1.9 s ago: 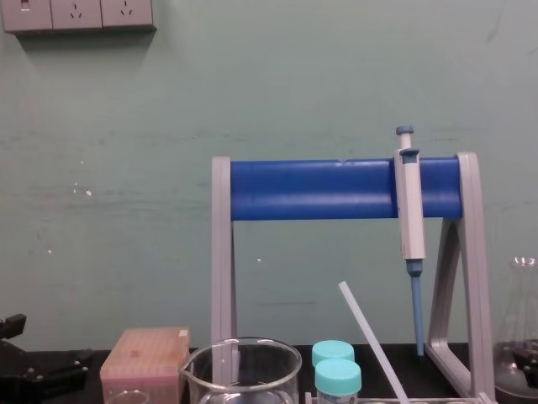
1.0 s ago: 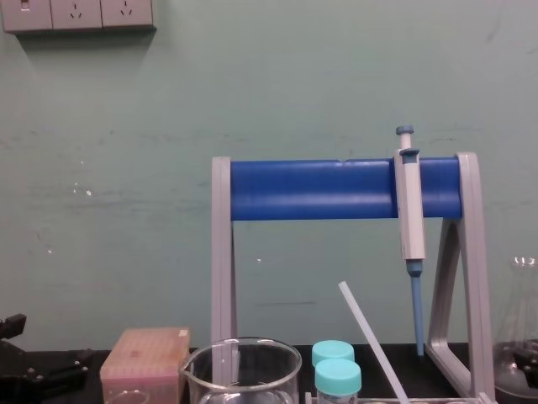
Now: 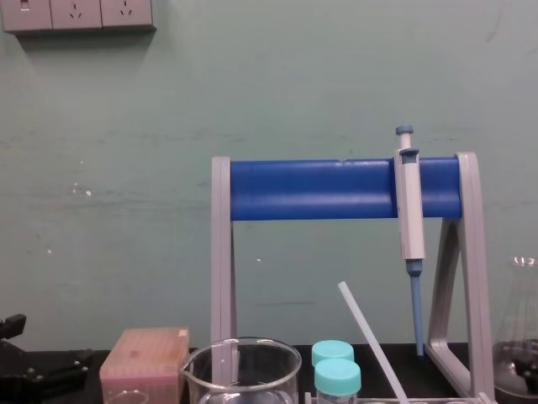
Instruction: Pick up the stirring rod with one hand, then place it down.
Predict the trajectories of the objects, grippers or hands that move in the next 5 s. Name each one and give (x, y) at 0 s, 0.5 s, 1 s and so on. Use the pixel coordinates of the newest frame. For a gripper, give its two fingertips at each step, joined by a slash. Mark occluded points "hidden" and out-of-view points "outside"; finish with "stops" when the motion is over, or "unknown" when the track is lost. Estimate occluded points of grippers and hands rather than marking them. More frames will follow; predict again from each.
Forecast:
white stirring rod: (403, 398) (403, 398) (403, 398) (403, 398) (403, 398) (403, 398) (403, 398) (402, 393) (400, 366) (420, 258) (457, 170)
right black gripper: (518, 367)/(536, 351) (461, 327)/(514, 307) (374, 332)/(423, 307) (326, 330)/(377, 308) (315, 327)/(368, 305) (315, 327)/(367, 306) (324, 325)/(356, 310) (339, 315)/(351, 309) (346, 283)/(356, 277) (385, 171)/(395, 166) (429, 81)/(440, 76)

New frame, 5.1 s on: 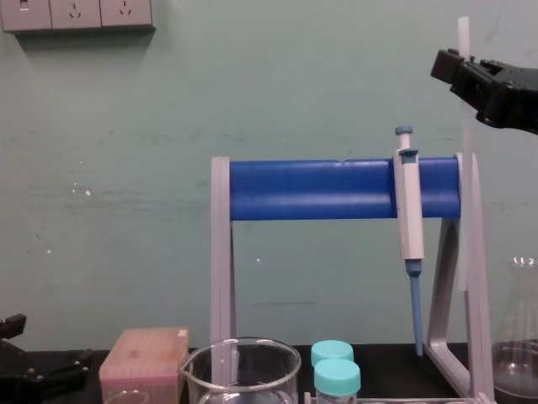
white stirring rod: (465, 154) (465, 161) (466, 169) (467, 176) (464, 182) (463, 185) (452, 235) (442, 286) (424, 318) (410, 351) (409, 377)
right black gripper: (437, 66)/(449, 61) (437, 73)/(448, 68) (436, 81)/(448, 75) (435, 88)/(447, 82) (432, 95)/(444, 89) (430, 97)/(442, 91) (414, 141)/(426, 135) (403, 189)/(414, 183) (382, 222)/(393, 217) (367, 256)/(377, 251) (364, 285)/(374, 279)

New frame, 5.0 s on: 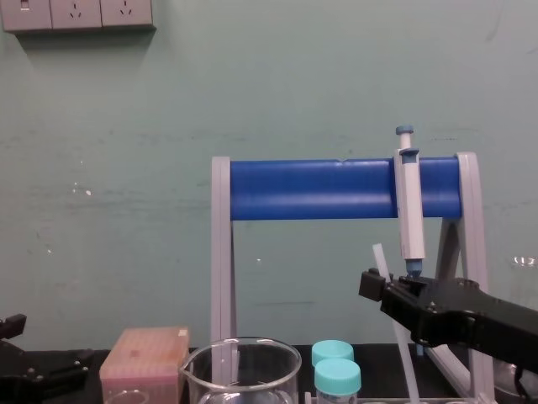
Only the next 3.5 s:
white stirring rod: (409, 377) (409, 390) (411, 394) (403, 397) stops
right black gripper: (364, 285)/(374, 279) (361, 300)/(372, 294) (361, 304)/(371, 298) (350, 305)/(373, 292) (345, 301)/(386, 281) (434, 269)/(491, 252) outside outside

